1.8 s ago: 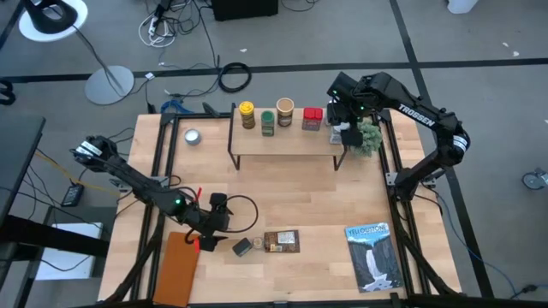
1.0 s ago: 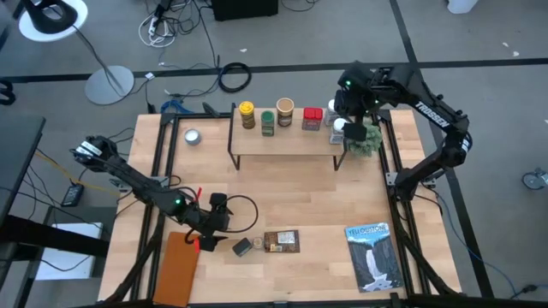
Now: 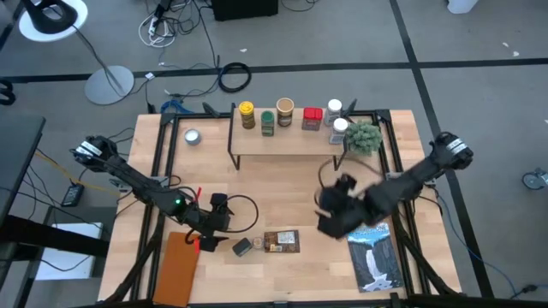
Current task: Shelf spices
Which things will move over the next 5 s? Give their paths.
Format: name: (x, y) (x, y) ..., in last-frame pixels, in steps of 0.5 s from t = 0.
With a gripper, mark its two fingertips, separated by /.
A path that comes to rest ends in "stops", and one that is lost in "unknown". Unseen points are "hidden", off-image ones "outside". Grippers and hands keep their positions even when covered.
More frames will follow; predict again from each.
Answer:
black spice tin: (242, 247) (242, 247) (242, 247) (242, 247) (242, 247) (242, 247) (242, 247) (242, 247) (246, 246) (259, 240) (285, 218)
small clear spice jar: (258, 243) (258, 243) (258, 243) (258, 243) (258, 243) (258, 243) (258, 243) (258, 243) (260, 242) (271, 240) (297, 225)
flat brown packet: (282, 241) (282, 241) (282, 241) (282, 241) (282, 241) (282, 241) (282, 241) (282, 241) (284, 241) (294, 240) (314, 245)
robot's left gripper: (234, 215)/(229, 238) (241, 218)/(236, 242) (251, 221)/(246, 246) (257, 222)/(251, 248) (259, 210)/(256, 237) (251, 182)/(258, 208) (238, 185)/(244, 210) (223, 211)/(224, 214) (228, 239)/(228, 239) (256, 241)/(256, 241) (279, 217)/(279, 217)
robot's right gripper: (316, 211)/(325, 190) (316, 247)/(321, 227) (311, 235)/(319, 217) (309, 234)/(317, 216) (308, 235)/(316, 217) stops

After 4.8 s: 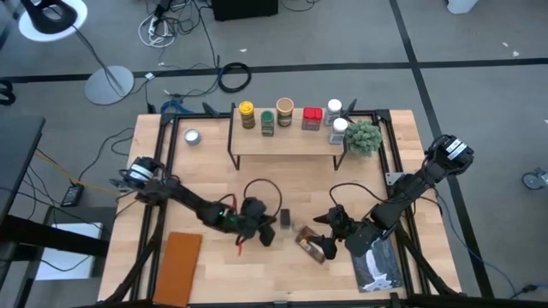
black spice tin: (285, 218) (285, 218) (285, 218) (285, 218) (289, 215) (314, 207) (326, 204) hidden hidden hidden hidden
small clear spice jar: (297, 225) (297, 225) hidden hidden hidden hidden hidden hidden (316, 209) stops
robot's left gripper: (276, 221)/(276, 221) (274, 216)/(274, 216) (264, 210)/(264, 211) (254, 218)/(254, 218) (253, 223)/(253, 223) (253, 226)/(253, 226) (253, 226)/(253, 226) (254, 229)/(254, 229) stops
robot's right gripper: (307, 238)/(314, 220) (304, 237)/(310, 220) (288, 237)/(295, 221) (274, 244)/(281, 228) (270, 239)/(280, 225) (292, 225)/(303, 213) (310, 223)/(320, 209) (297, 216)/(305, 201) (294, 205)/(303, 189) (296, 208)/(300, 193) (298, 210)/(301, 196)

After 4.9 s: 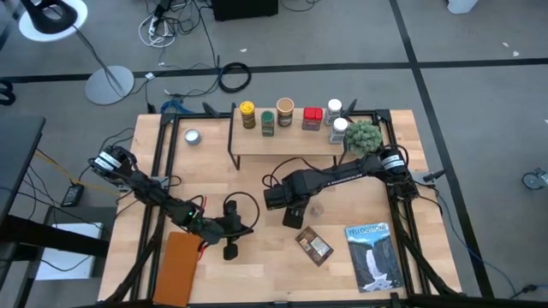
black spice tin: hidden hidden hidden hidden (305, 150) (309, 136) stops
robot's right gripper: (295, 210)/(299, 195) (297, 211)/(301, 199) (300, 208)/(302, 202) (312, 195)/(314, 188) (311, 159)/(311, 151) (315, 136)/(315, 129) (316, 138)/(316, 131) (314, 138)/(314, 130) (311, 137)/(311, 128) (315, 135)/(315, 126) (316, 135)/(316, 125)

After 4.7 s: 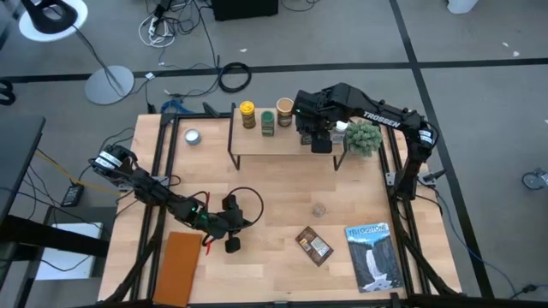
robot's right gripper: (316, 135)/(316, 125) (316, 135)/(316, 125) (316, 135)/(317, 126) (316, 135)/(317, 126) (316, 135)/(317, 126) (316, 137)/(318, 124) (314, 136)/(318, 121) (312, 177)/(317, 162) (330, 218)/(338, 206) (319, 227)/(325, 219) (317, 220)/(317, 220)

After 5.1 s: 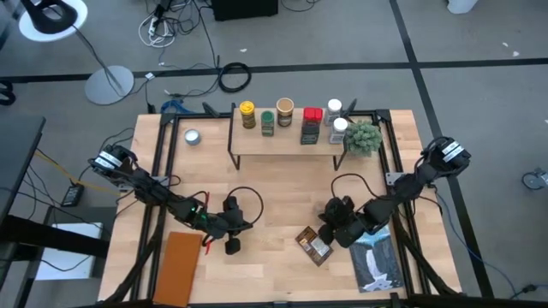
small clear spice jar: (319, 210) (322, 205) (323, 201) (325, 198) (332, 195) (329, 193) (326, 191) (325, 191) (326, 191) hidden hidden
robot's right gripper: (319, 217)/(319, 216) (323, 224)/(323, 224) (330, 204)/(330, 204) (323, 210)/(323, 210) (339, 197)/(339, 197) (336, 213)/(337, 213) (337, 213)/(340, 211) (338, 214)/(345, 211) (336, 212)/(346, 208) (327, 218)/(341, 212) (323, 195)/(340, 191)

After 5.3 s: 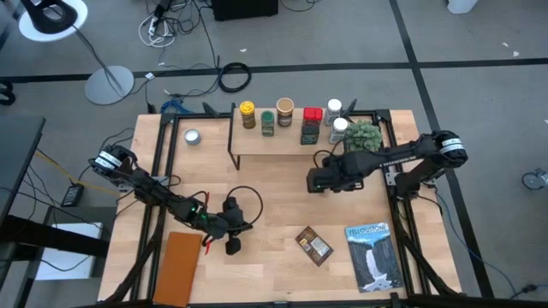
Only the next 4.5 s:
small clear spice jar: hidden (322, 191) (321, 190) (320, 189) hidden hidden hidden (281, 137) stops
robot's right gripper: (321, 188)/(338, 187) (317, 192)/(333, 191) (319, 190)/(330, 189) (319, 194)/(329, 193) (306, 181)/(316, 179) (293, 154)/(302, 152) (282, 144)/(291, 142) (281, 137)/(292, 136) (278, 134)/(288, 133) (293, 144)/(303, 141)

